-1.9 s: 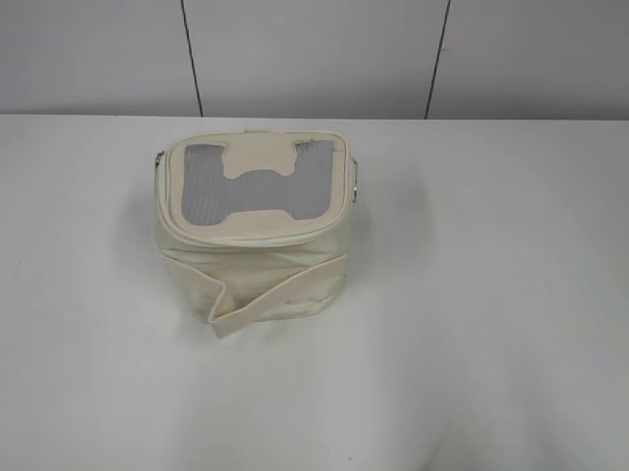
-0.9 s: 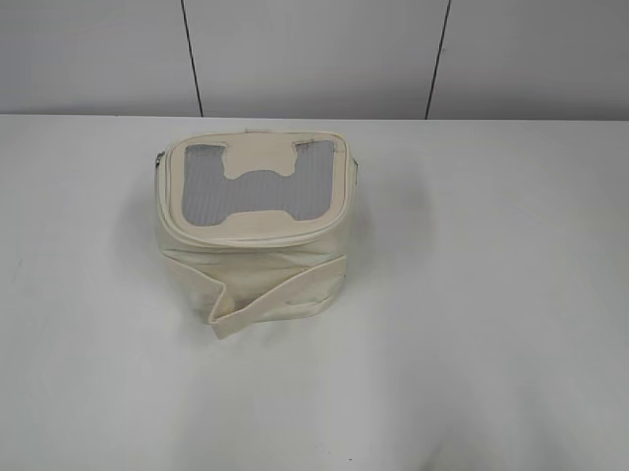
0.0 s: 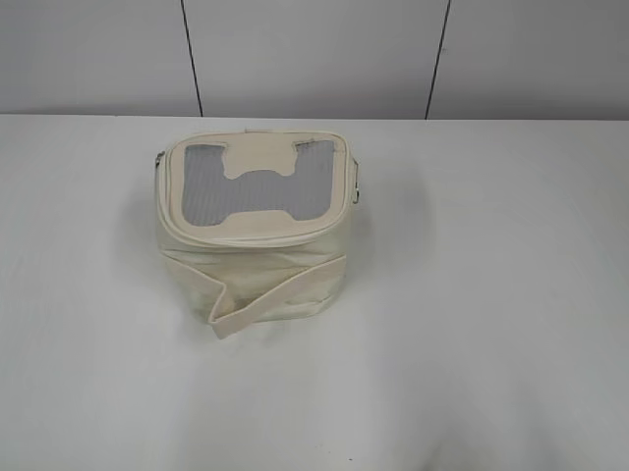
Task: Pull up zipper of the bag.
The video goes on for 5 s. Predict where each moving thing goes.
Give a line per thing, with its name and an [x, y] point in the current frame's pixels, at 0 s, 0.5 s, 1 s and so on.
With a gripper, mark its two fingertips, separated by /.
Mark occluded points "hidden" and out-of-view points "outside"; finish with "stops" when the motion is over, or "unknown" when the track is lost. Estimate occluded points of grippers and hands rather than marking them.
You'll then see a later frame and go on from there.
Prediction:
robot's left gripper: outside outside outside outside outside outside [58, 89]/[74, 88] [138, 195]/[155, 214] [137, 172]/[159, 190] [141, 174]/[163, 191] [142, 175]/[163, 194]
robot's right gripper: outside outside [439, 69]/[475, 52] [255, 97]/[272, 85] [218, 134]/[232, 124] [227, 136]/[229, 135] stops

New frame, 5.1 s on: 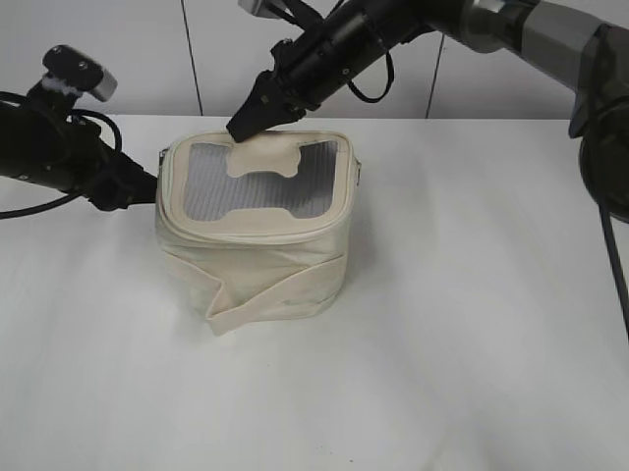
metal zipper pull with ring: [160, 172] [158, 170] [154, 176] [131, 190] [152, 237] [226, 269] [253, 263] [239, 265] [251, 268] stops
metal zipper pull with ring: [358, 184] [357, 184] [356, 182] [354, 180] [350, 175] [350, 175] [353, 172] [349, 170] [349, 170] hidden hidden
robot's left gripper: [143, 173]/[164, 191] [147, 164]/[165, 176] [153, 187]/[153, 187] [112, 210]/[113, 210] [100, 270]/[100, 271] [243, 306]/[244, 307] [295, 304]/[302, 311] [158, 155]/[182, 164] [257, 97]/[275, 103] [283, 134]/[299, 146] [286, 146]/[288, 148]
robot's right gripper: [232, 135]/[233, 135] [232, 135]/[233, 135] [232, 134]/[233, 134] [231, 133]/[233, 133] [226, 133]/[227, 133] [228, 132]/[230, 132] [233, 133]/[241, 134] [362, 84]/[379, 90] [396, 155]/[411, 159] [388, 171]/[409, 169] [358, 195]/[381, 184]

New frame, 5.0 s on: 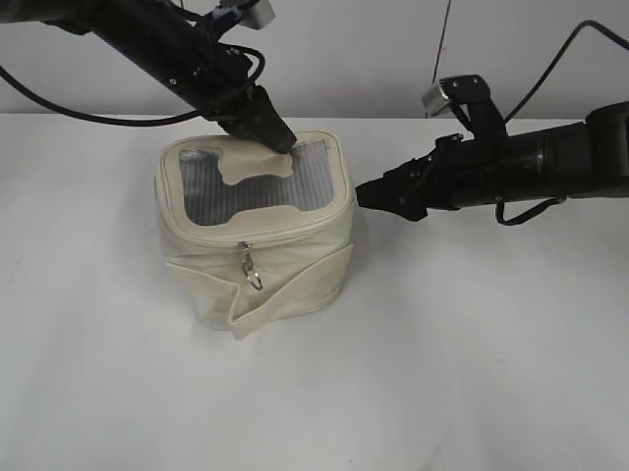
metal zipper pull with ring: [251, 268] [247, 268] [247, 268] [248, 268] [250, 268] [253, 265] [222, 261] [218, 261] stops
metal zipper pull with ring: hidden hidden hidden hidden [356, 196] [321, 248] [246, 266] [240, 263] [249, 263] [249, 263] [255, 263]
robot's left gripper: [286, 146]/[288, 148] [286, 146]/[288, 148] [286, 146]/[288, 148] [285, 146]/[287, 148] [286, 145]/[288, 146] [288, 141]/[290, 142] [296, 146]/[298, 148] [290, 100]/[303, 103] [140, 80]/[159, 82] outside outside
robot's right gripper: [358, 195]/[381, 184] [342, 210]/[367, 195] [333, 188]/[355, 175] [323, 184]/[331, 180] [352, 214]/[352, 214] [340, 278]/[340, 278] [199, 299]/[199, 299] [298, 305]/[334, 294] [586, 401]/[625, 371] outside outside

